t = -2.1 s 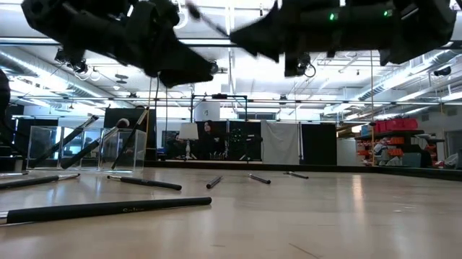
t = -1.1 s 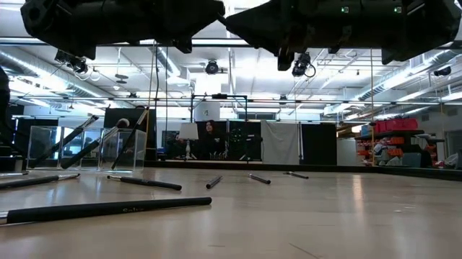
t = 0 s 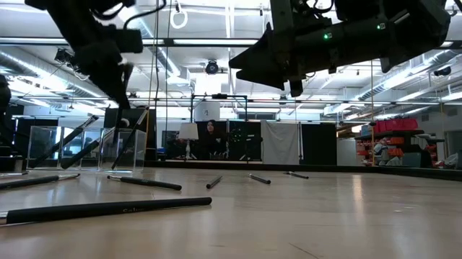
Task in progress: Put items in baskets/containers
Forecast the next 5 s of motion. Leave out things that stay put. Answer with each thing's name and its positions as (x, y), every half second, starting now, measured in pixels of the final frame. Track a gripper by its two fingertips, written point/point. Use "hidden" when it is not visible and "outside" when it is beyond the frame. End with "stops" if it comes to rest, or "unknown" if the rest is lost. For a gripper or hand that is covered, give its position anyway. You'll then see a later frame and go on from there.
large fluffy makeup brush: (122, 104) (124, 124) (129, 132) (129, 132) (132, 135) (128, 138) (123, 140) stops
black blending makeup brush: (296, 175) (296, 175) (296, 175) (296, 175) (296, 175) (296, 175) (296, 175) (296, 175) (298, 175) (282, 158) (268, 101)
robot's left gripper: (127, 108)/(127, 108) (128, 129)/(128, 130) (133, 115)/(132, 118) (121, 116)/(118, 115) (149, 121)/(149, 121) (154, 116)/(155, 116) (163, 99)/(163, 99) (172, 101)/(172, 100) (171, 103)/(171, 101) (171, 104)/(172, 101) (196, 42)/(190, 31)
robot's right gripper: (229, 64)/(236, 74) (229, 68)/(236, 78) (229, 69)/(236, 79) (230, 71)/(237, 80) (230, 71)/(237, 80) (230, 71)/(237, 80) (251, 105)/(261, 110) (282, 168)/(297, 167) (298, 182)/(301, 181) (271, 156)/(272, 156) (224, 22)/(224, 22)

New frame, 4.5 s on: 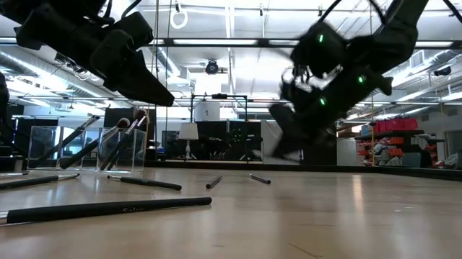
black blending makeup brush: (282, 158) (268, 101) (253, 44) (244, 12) (224, 19) (166, 43) (97, 103) (96, 126) (92, 145) stops
robot's left gripper: (171, 104)/(172, 101) (196, 42)/(190, 31) outside outside outside (167, 47)/(167, 46) (113, 97)/(113, 97) (111, 116)/(112, 116) (111, 114)/(115, 116) (148, 83)/(152, 82) (163, 88)/(164, 83)
robot's right gripper: (271, 156)/(272, 156) (224, 22)/(224, 22) outside outside outside (223, 37)/(226, 46) (223, 36)/(226, 47) (223, 36)/(226, 46) (223, 39)/(226, 49) (244, 134)/(253, 140) (252, 148)/(264, 150)

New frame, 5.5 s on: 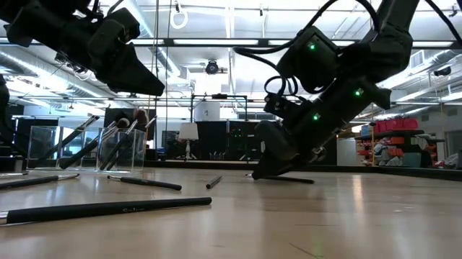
large fluffy makeup brush: (123, 140) (123, 140) (123, 140) (123, 140) (123, 140) (123, 140) (130, 141) (132, 141) (125, 140) stops
thin black makeup brush: (279, 178) (263, 153) (248, 125) (240, 90) (233, 54) (194, 52) (108, 82) (74, 105) (56, 128) (57, 140) (57, 140)
robot's left gripper: (161, 93)/(162, 88) (161, 93)/(162, 89) (172, 77)/(166, 72) (198, 10)/outside (210, 3)/outside (195, 27)/(194, 26) (113, 73)/(113, 73) (91, 91)/(91, 91) (73, 115)/(74, 115) (68, 120)/(72, 123) (100, 96)/(107, 97)
robot's right gripper: (256, 185)/(267, 183) (271, 193)/(271, 193) (214, 95)/(214, 95) (206, 12)/(206, 12) (206, 12)/(206, 12) (215, 41)/(217, 47) (221, 60)/(225, 68) (221, 60)/(225, 68) (221, 59)/(225, 67) (221, 59)/(225, 67) (223, 96)/(231, 106)

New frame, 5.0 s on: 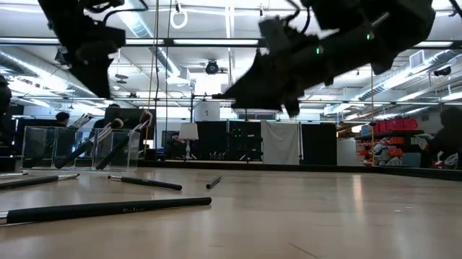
fine-tipped black makeup brush: (214, 182) (221, 182) (222, 180) (226, 179) (228, 164) (220, 88) (229, 20) (232, 5) (231, 10) (189, 41) (114, 83)
robot's left gripper: (100, 96)/(107, 97) (145, 79)/(149, 77) (142, 95)/(145, 94) (141, 99)/(145, 99) (142, 99)/(144, 99) (154, 91)/(152, 89) (194, 28)/(184, 18) outside outside (190, 13)/(189, 12) (118, 71)/(119, 71)
robot's right gripper: (223, 96)/(231, 106) (206, 183)/(224, 180) (233, 204)/(237, 203) (234, 202)/(234, 202) (231, 176)/(231, 176) (203, 89)/(203, 89) outside outside outside (223, 27)/(226, 35) (223, 42)/(227, 50)

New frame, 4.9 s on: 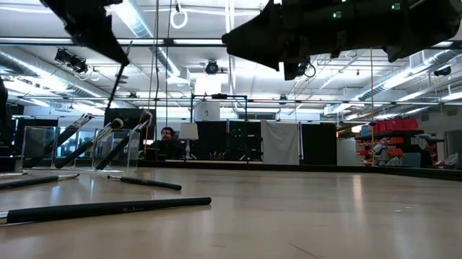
fine-tipped black makeup brush: (120, 75) (92, 114) (84, 127) (79, 147) stops
black makeup brush with long silver ferrule: (35, 181) (35, 181) (35, 181) (35, 181) (35, 181) (35, 181) (35, 181) (35, 181) (29, 180) (10, 177) (4, 176)
robot's left gripper: (128, 63)/(128, 63) (102, 100)/(102, 101) (96, 113)/(97, 114) (94, 115)/(98, 117) (110, 97)/(113, 97) (123, 90)/(125, 87) (86, 77)/(79, 67) (29, 137)/(22, 131) (41, 176)/(47, 164) (33, 122)/(41, 110) outside/(6, 118)
robot's right gripper: (222, 40)/(227, 49) (222, 41)/(226, 50) (222, 41)/(226, 49) (222, 41)/(226, 49) (224, 72)/(229, 81) (224, 80)/(231, 98) (224, 81)/(231, 96) (223, 87)/(230, 96) (227, 99)/(230, 103) (230, 111)/(233, 113) (231, 112)/(233, 114)

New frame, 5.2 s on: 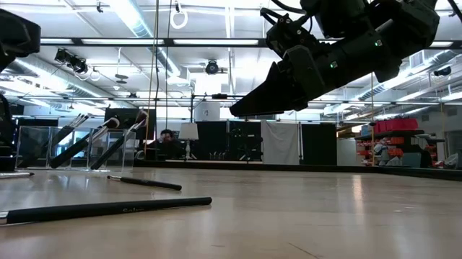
black makeup brush with long silver ferrule: (4, 176) (4, 176) (4, 176) (4, 176) (5, 176) (8, 176) (11, 176) (26, 178) (44, 179) (49, 180) (49, 180)
robot's left gripper: outside outside/(6, 158) outside/(15, 167) (1, 164)/(21, 167) (2, 164)/(23, 167) outside/(21, 178) (8, 179)/(24, 180) (28, 181)/(29, 181) (91, 141)/(92, 141) (74, 145)/(88, 144) (58, 183)/(74, 189)
robot's right gripper: (231, 112)/(233, 114) (231, 112)/(233, 114) (231, 113)/(233, 115) (231, 113)/(233, 115) (231, 113)/(233, 115) (231, 113)/(233, 115) (231, 113)/(233, 115) (231, 114)/(234, 115) (240, 126)/(235, 131) (235, 124)/(231, 129) (234, 122)/(230, 127)

